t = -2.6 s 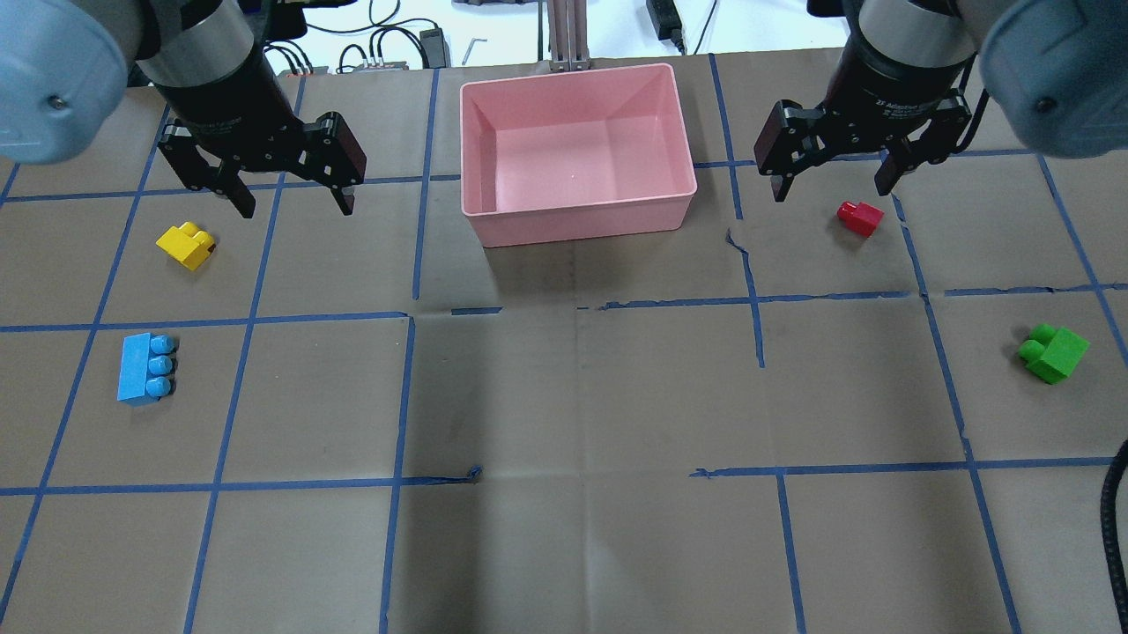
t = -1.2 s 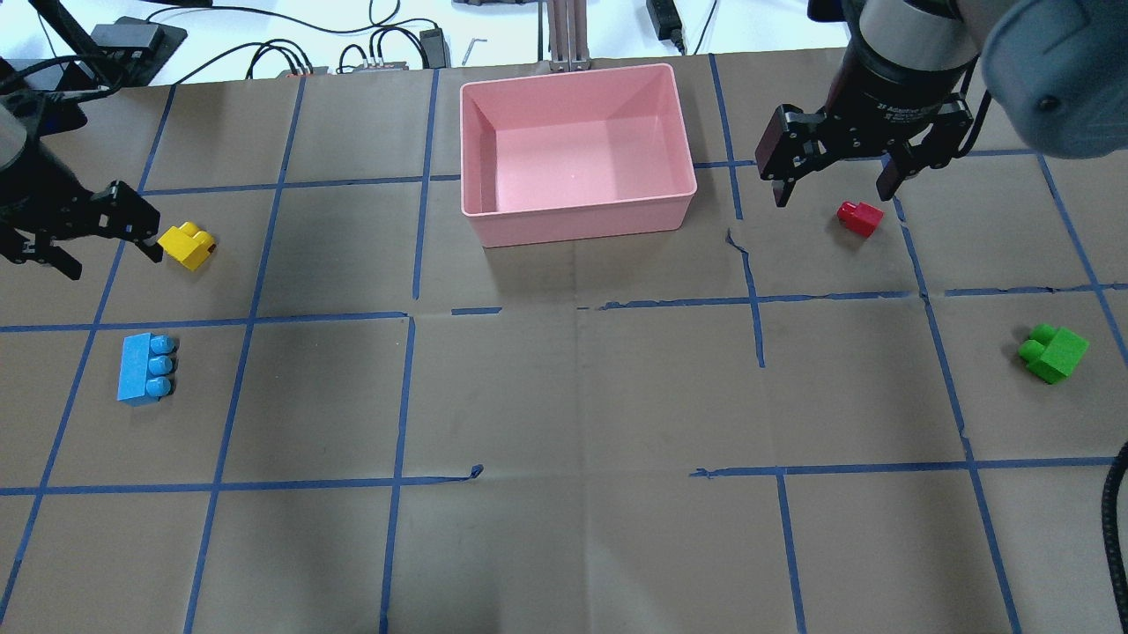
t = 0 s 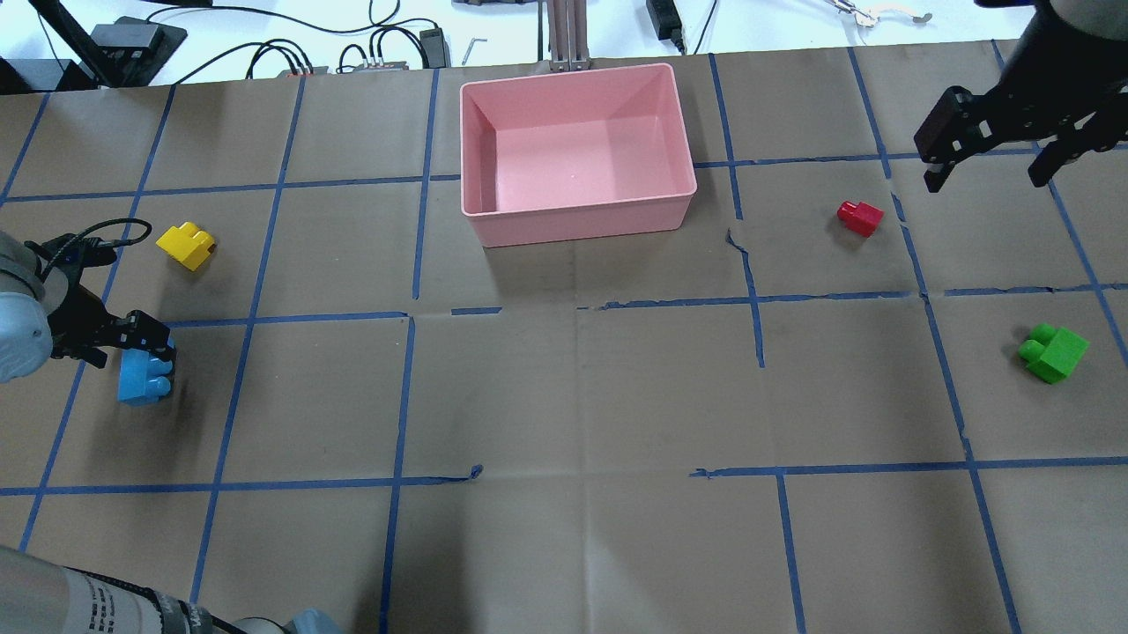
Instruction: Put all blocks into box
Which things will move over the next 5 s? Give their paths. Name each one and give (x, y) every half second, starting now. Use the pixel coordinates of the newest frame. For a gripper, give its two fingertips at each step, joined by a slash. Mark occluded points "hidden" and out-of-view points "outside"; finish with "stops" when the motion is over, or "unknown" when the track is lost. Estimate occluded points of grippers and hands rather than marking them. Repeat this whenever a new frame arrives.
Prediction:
blue block: (146, 366) (129, 373) (112, 372) (106, 297) (240, 162) (442, 123) (485, 160) (497, 181) stops
robot's left gripper: (117, 370)/(176, 364) (128, 381)/(168, 377) (134, 367)/(143, 366) (135, 304)/(146, 305) (262, 161)/(273, 162) (467, 114)/(477, 114) (507, 127)/(530, 127) (405, 117)/(469, 119) (221, 186)/(284, 190) (132, 220)/(195, 210) (135, 231)/(189, 200)
robot's right gripper: (959, 189)/(1053, 181) (1019, 200)/(1108, 191) (1066, 208)/outside (1085, 221)/outside (1116, 245)/outside (1107, 288)/(1126, 240) (1062, 336)/(1084, 287) (1039, 360)/(1060, 314) (1034, 371)/(1053, 326) (1043, 369)/(1063, 324) (1053, 361)/(1068, 326)

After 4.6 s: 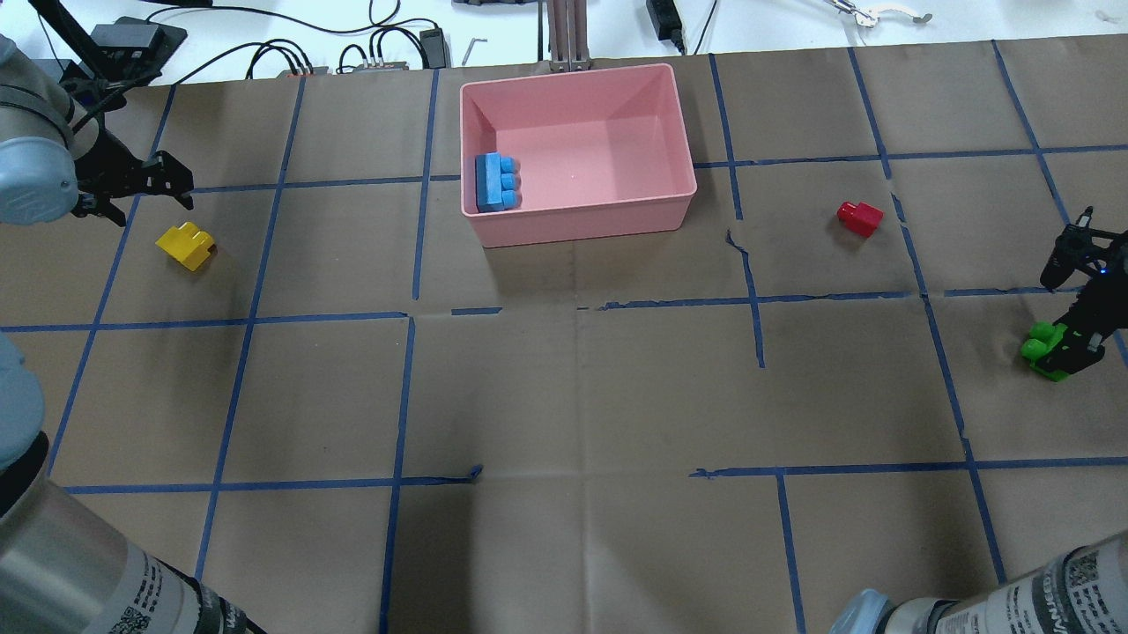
yellow block: (187, 245) (187, 245) (187, 245) (185, 245) (183, 236) (207, 194) (312, 144) (465, 136) (517, 153) (546, 183) (546, 188)
green block: (1052, 350) (1057, 347) (1024, 254) (907, 176) (760, 145) (625, 156) (597, 170) (576, 192) (578, 192) stops
robot's left gripper: (129, 223)/(191, 208) (139, 234)/(191, 201) (164, 261)/(211, 225) (170, 272)/(214, 241) (172, 263)/(205, 242) (208, 204)/(246, 189) (340, 139)/(381, 133) (460, 147)/(500, 144) (495, 148)/(540, 143) (448, 154)/(512, 149) (370, 174)/(446, 167)
robot's right gripper: (1044, 369)/(1063, 327) (1056, 353)/(1073, 319) (1015, 271)/(1046, 239) (880, 180)/(922, 157) (701, 145)/(748, 133) (593, 164)/(638, 158) (586, 143)/(642, 136) (668, 115)/(728, 105) (796, 117)/(851, 98) (855, 179)/(893, 150) (846, 230)/(878, 200)

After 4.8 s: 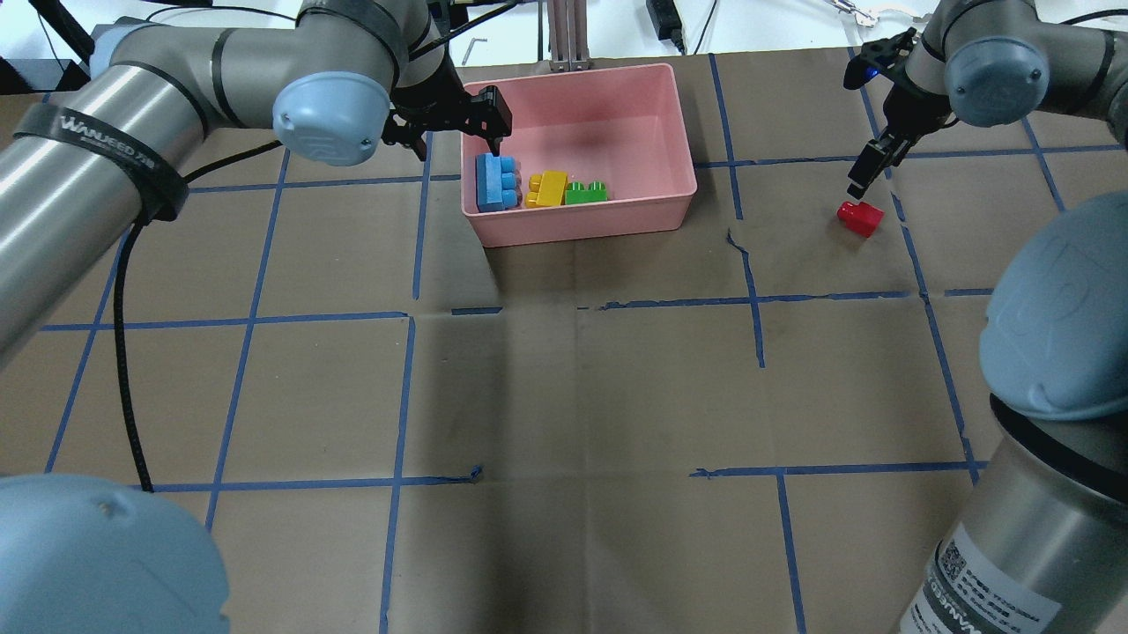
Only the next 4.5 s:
red block: (860, 218) (860, 218) (863, 213) (872, 187) (771, 115) (645, 128) (598, 162) (577, 163) (578, 150) (578, 150)
robot's left gripper: (409, 162)/(478, 155) (326, 190)/(409, 181) (275, 217)/(365, 204) (266, 223)/(357, 208) stops
robot's right gripper: (851, 212)/(884, 183) (843, 236)/(872, 206) (856, 229)/(874, 209) (863, 182)/(877, 168) (761, 123)/(781, 112) (612, 141)/(634, 134) (565, 161)/(600, 153) (586, 128)/(648, 116) (702, 114)/(776, 108) (766, 169)/(855, 165)

